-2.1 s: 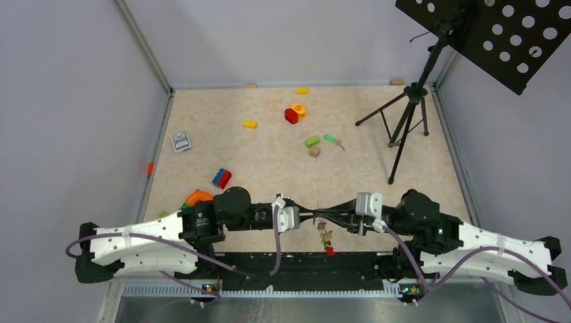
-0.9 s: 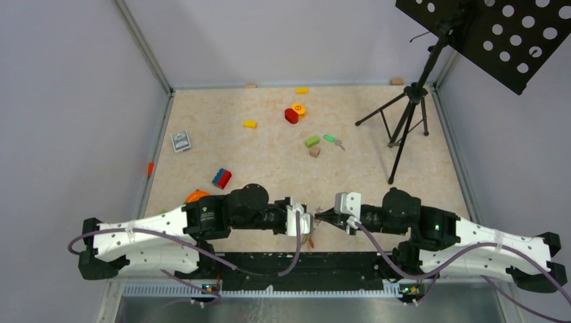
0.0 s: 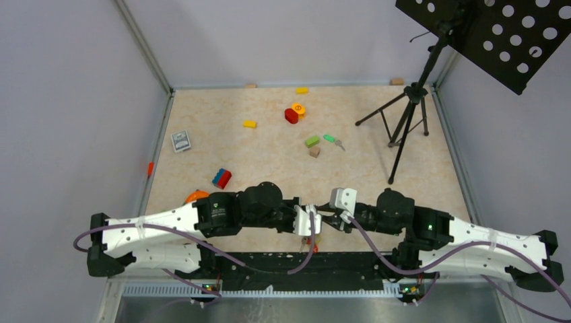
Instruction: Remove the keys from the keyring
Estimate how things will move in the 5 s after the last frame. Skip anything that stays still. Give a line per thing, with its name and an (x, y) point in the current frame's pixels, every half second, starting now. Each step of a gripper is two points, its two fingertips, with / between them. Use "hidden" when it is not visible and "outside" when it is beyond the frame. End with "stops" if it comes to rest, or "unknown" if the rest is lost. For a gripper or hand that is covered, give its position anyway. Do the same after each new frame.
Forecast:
robot's left gripper: (313, 216)/(313, 216) (311, 217)/(311, 217) (312, 218)/(312, 218) (311, 218)/(311, 218) (310, 211)/(310, 219) (314, 213)/(314, 222) (312, 216)/(312, 223) (311, 219)/(311, 220) (311, 221)/(311, 221) (309, 218)/(309, 218) (298, 206)/(298, 206)

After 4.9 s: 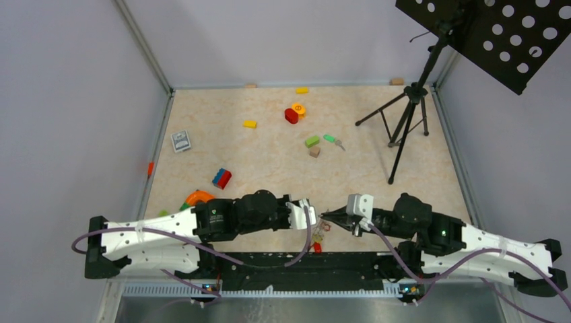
large metal keyring with tagged keys: (318, 233) (319, 229) (322, 223) (324, 214) (321, 203) (319, 191) (320, 190) (332, 203) stops
robot's left gripper: (300, 208)/(300, 208) (273, 191)/(284, 209) (263, 177)/(284, 197) (249, 173)/(275, 186) (256, 171)/(280, 186) (254, 172)/(278, 187) (252, 172)/(276, 187) (253, 175)/(277, 188) (251, 183)/(276, 193) (246, 189)/(272, 194) (225, 184)/(251, 186)
robot's right gripper: (321, 214)/(321, 214) (323, 207)/(323, 207) (325, 196)/(325, 196) (329, 187)/(329, 187) (334, 184)/(334, 184) (331, 162)/(331, 162) (341, 188)/(341, 188) (350, 199)/(352, 199) (339, 206)/(357, 205) (338, 211)/(358, 209) (347, 187)/(371, 186)

